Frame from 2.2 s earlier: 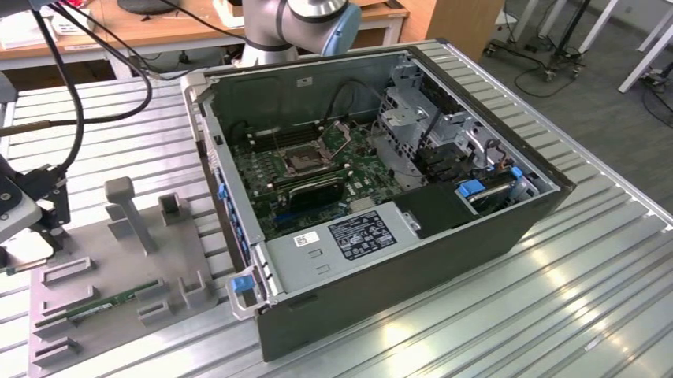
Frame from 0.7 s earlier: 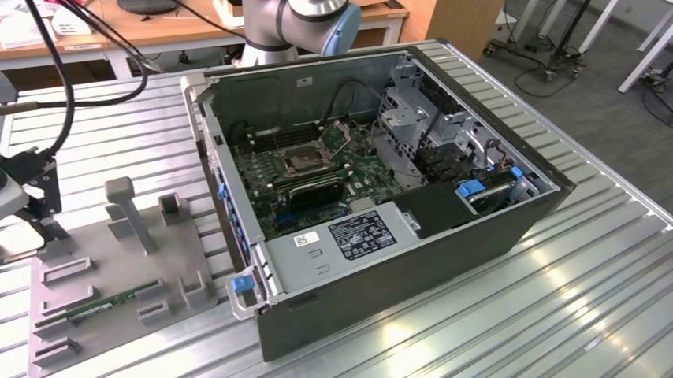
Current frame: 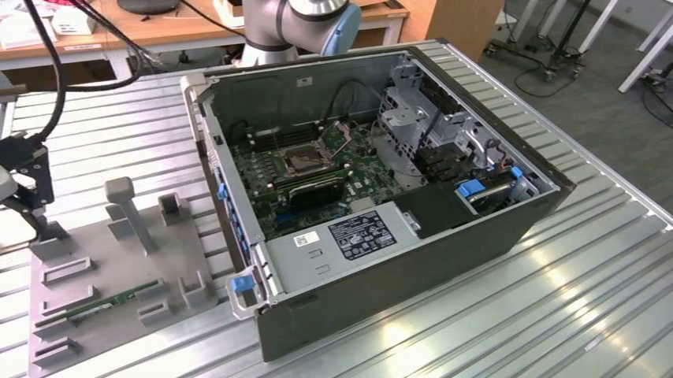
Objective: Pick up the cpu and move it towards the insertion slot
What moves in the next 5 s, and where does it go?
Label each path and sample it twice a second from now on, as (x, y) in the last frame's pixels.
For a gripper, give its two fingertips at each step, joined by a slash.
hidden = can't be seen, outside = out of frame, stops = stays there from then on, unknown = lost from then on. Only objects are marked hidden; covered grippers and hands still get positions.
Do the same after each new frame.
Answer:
square silver CPU chip: (10, 233) (5, 227) (2, 222) (0, 218) (0, 217) (0, 216) (0, 215) (0, 214) (0, 210) (0, 206) (0, 201)
black two-finger gripper: (0, 245)/(40, 230) (0, 238)/(35, 223) (0, 233)/(31, 219) (0, 230)/(28, 215) (0, 229)/(27, 214) (0, 227)/(26, 213) (0, 226)/(25, 212) (0, 225)/(24, 210) (0, 222)/(20, 207) (0, 216)/(15, 202) (0, 211)/(10, 196)

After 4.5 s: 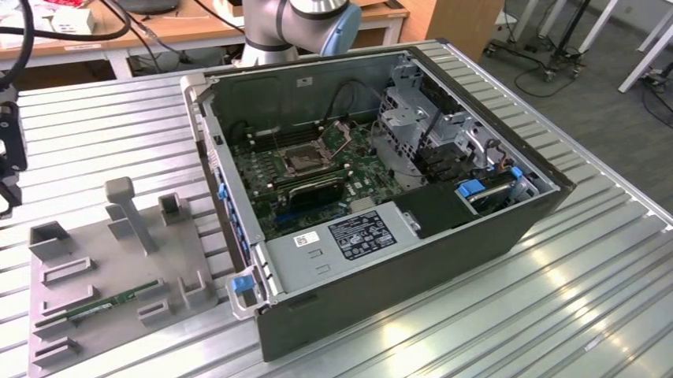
square silver CPU chip: (0, 206) (0, 201) (0, 195) hidden hidden hidden hidden (0, 189) stops
black two-finger gripper: (0, 216)/(15, 202) (0, 211)/(10, 196) (0, 206)/(5, 191) (0, 203)/(3, 188) (0, 201)/(2, 187) (0, 201)/(1, 186) (0, 200)/(3, 185) (0, 200)/(4, 185) (0, 199)/(8, 184) (0, 198)/(12, 184) (0, 198)/(15, 183)

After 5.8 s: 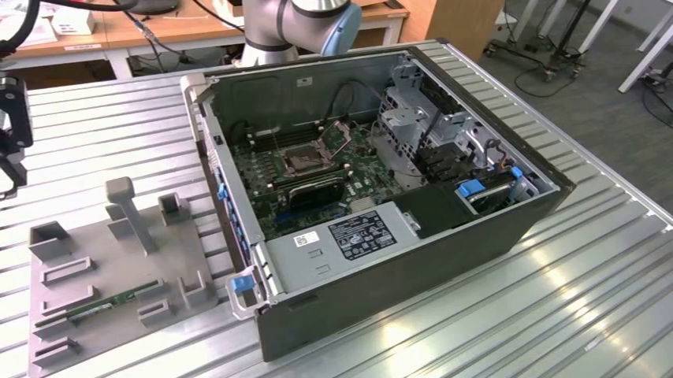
square silver CPU chip: (0, 185) (0, 183) (0, 182) (2, 182) (5, 181) (8, 180) (11, 179) (14, 179) (17, 178) (20, 177) (23, 177)
black two-finger gripper: (0, 196)/(20, 182) (0, 196)/(24, 181) (0, 195)/(27, 180) (0, 194)/(31, 179) (0, 193)/(34, 179) (0, 193)/(38, 178) (0, 192)/(41, 177) (0, 191)/(44, 177) (0, 191)/(47, 176) (0, 190)/(50, 175) (0, 188)/(53, 174)

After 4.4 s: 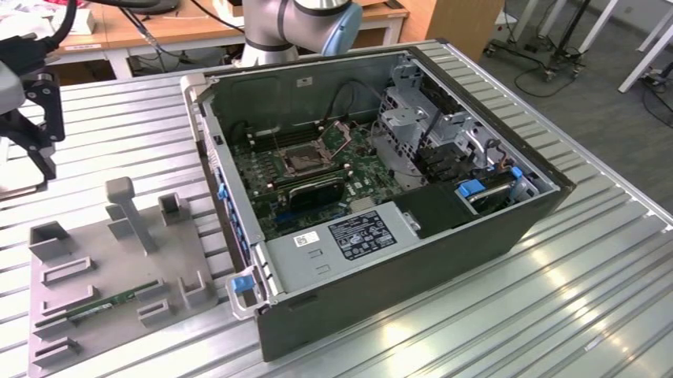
square silver CPU chip: (19, 177) (22, 177) (25, 176) (27, 175) (29, 175) (29, 175) (28, 174) (28, 174) (31, 174) (35, 173) (40, 172)
black two-finger gripper: (0, 190)/(49, 175) (0, 189)/(52, 175) (0, 187)/(55, 174) (0, 187)/(58, 173) (0, 186)/(60, 172) (0, 186)/(59, 172) (0, 186)/(59, 172) (0, 186)/(59, 171) (1, 184)/(63, 170) (4, 183)/(67, 169) (8, 183)/(70, 168)

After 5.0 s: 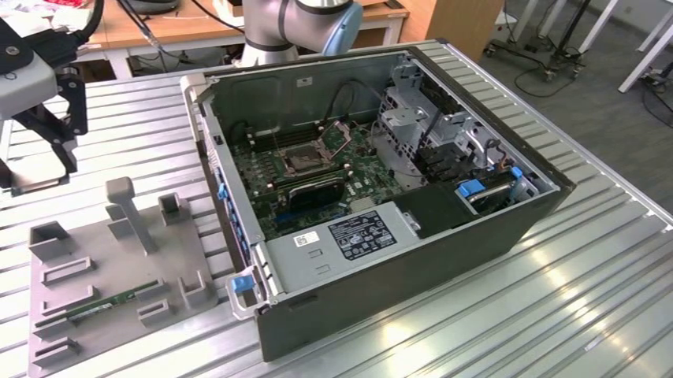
square silver CPU chip: (40, 172) (41, 172) (43, 172) (44, 171) (46, 171) (46, 171) (46, 171) (46, 171) (50, 170) (54, 169) (58, 167)
black two-finger gripper: (8, 183)/(70, 168) (10, 182)/(72, 168) (11, 182)/(73, 167) (13, 181)/(75, 167) (14, 181)/(76, 167) (15, 181)/(77, 167) (15, 181)/(77, 167) (15, 181)/(77, 167) (19, 179)/(80, 166) (23, 178)/(84, 164) (28, 177)/(89, 164)

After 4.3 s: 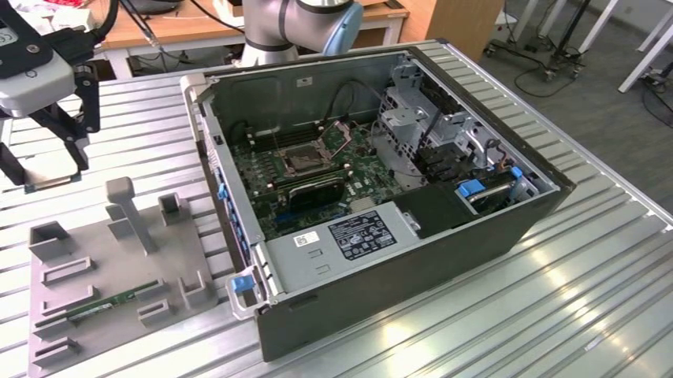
square silver CPU chip: (52, 169) (57, 168) (61, 167) (66, 166) (72, 164) (78, 163) (84, 162) (88, 162) (91, 161) (93, 161) (97, 160)
black two-finger gripper: (21, 178)/(82, 165) (26, 177)/(87, 164) (32, 176)/(92, 163) (37, 175)/(97, 162) (42, 174)/(102, 161) (49, 173)/(108, 160) (55, 172)/(113, 159) (60, 171)/(118, 158) (62, 170)/(120, 158) (65, 170)/(123, 157) (68, 169)/(126, 157)

